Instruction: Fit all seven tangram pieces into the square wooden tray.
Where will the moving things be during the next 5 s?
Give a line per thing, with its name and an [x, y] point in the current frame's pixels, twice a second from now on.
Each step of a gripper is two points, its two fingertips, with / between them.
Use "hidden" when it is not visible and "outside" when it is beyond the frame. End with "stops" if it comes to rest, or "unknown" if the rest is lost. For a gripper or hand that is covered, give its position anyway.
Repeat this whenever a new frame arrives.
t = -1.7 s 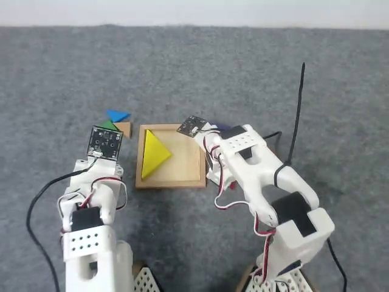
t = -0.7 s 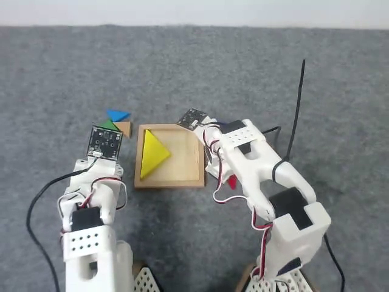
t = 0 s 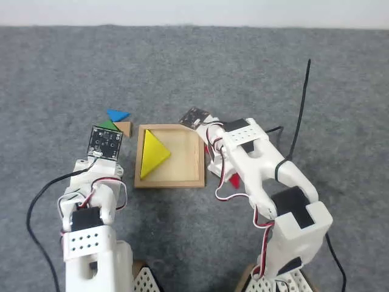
red triangle: [230, 162] [236, 163] [240, 164] [241, 165] [241, 165] [240, 165] [240, 165] [239, 164] [237, 163] [237, 161] [236, 160]
right gripper: [222, 169]/[241, 155] [227, 169]/[246, 155] [228, 164]/[247, 150] [226, 158]/[246, 145] [230, 165]/[248, 149] [229, 169]/[247, 150] [227, 172]/[246, 151] [224, 170]/[244, 151] [222, 167]/[242, 150] stops

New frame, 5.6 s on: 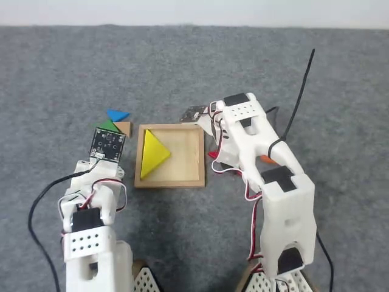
red triangle: [235, 158] [235, 158] [233, 158] [231, 157] [214, 148] [193, 137] [182, 130] [177, 130] [177, 139] [176, 142] [176, 142]
right gripper: [226, 169]/[239, 147] [224, 169]/[238, 147] [225, 166]/[237, 147] [223, 167]/[235, 147] [206, 155]/[221, 141] [185, 139]/[205, 134] [172, 126]/[190, 134] [168, 124]/[183, 139] [166, 132]/[182, 148] [164, 132]/[184, 146] [172, 142]/[191, 133]

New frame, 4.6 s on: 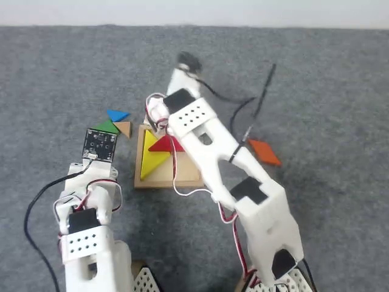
right gripper: [163, 131]/[185, 144] [174, 145]/[192, 130] [174, 128]/[190, 119] [179, 135]/[192, 126] [188, 139]/[198, 133] [175, 148]/[182, 143] [164, 152]/[170, 147] [174, 139]/[181, 134] [190, 140]/[197, 136] [179, 140]/[186, 136] [188, 139]/[195, 135]

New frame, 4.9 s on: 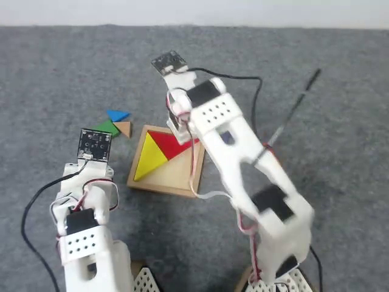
green square: [108, 131] [108, 131] [108, 131] [108, 131] [108, 131] [108, 131] [108, 131] [107, 133] [107, 133] [107, 134] [106, 140]
left gripper: [96, 156]/[102, 158] [90, 151]/[98, 151] [87, 144]/[97, 145] [94, 132]/[109, 142] [98, 125]/[115, 141] [99, 123]/[115, 142] [99, 122]/[112, 140] [99, 125]/[111, 149] [99, 125]/[112, 142] [99, 126]/[114, 144] [100, 131]/[113, 150]
right gripper: [185, 137]/[193, 133] [200, 147]/[206, 142] [211, 155]/[216, 150] stops

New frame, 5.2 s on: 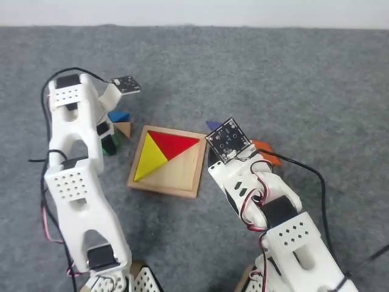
green square: [106, 144] [117, 150] [134, 158] [150, 165] [165, 171] [171, 174] stops
left gripper: [100, 134]/[112, 153] [111, 140]/[124, 157] [128, 150]/[142, 164] [144, 157]/[157, 169] [159, 163]/[172, 174] [149, 157]/[161, 165] [122, 141]/[133, 145] [100, 129]/[110, 129] stops
right gripper: [211, 155]/[216, 150] [211, 155]/[216, 150] [212, 153]/[218, 149] [214, 152]/[220, 147] [217, 150]/[222, 145] [209, 157]/[215, 152] [196, 170]/[201, 165] [184, 180]/[189, 175] [180, 178]/[185, 172] [176, 175]/[181, 170] [175, 173]/[180, 168]

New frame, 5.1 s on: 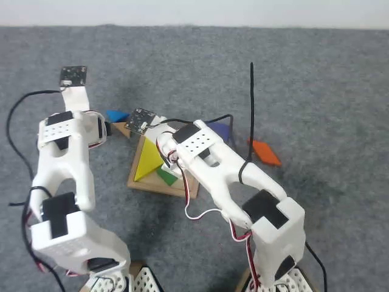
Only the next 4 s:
left gripper: [99, 130]/[109, 130] [99, 130]/[109, 130] [99, 130]/[109, 130] [99, 129]/[109, 129] [99, 129]/[109, 129] [99, 129]/[109, 129] [105, 123]/[121, 122] [110, 124]/[129, 119] [115, 135]/[136, 128]
right gripper: [175, 173]/[180, 167] [174, 174]/[179, 169] [173, 176]/[178, 170] [171, 176]/[176, 170] [169, 174]/[174, 168] [171, 169]/[176, 164] [177, 168]/[182, 162] [189, 164]/[194, 158] [192, 163]/[197, 158]

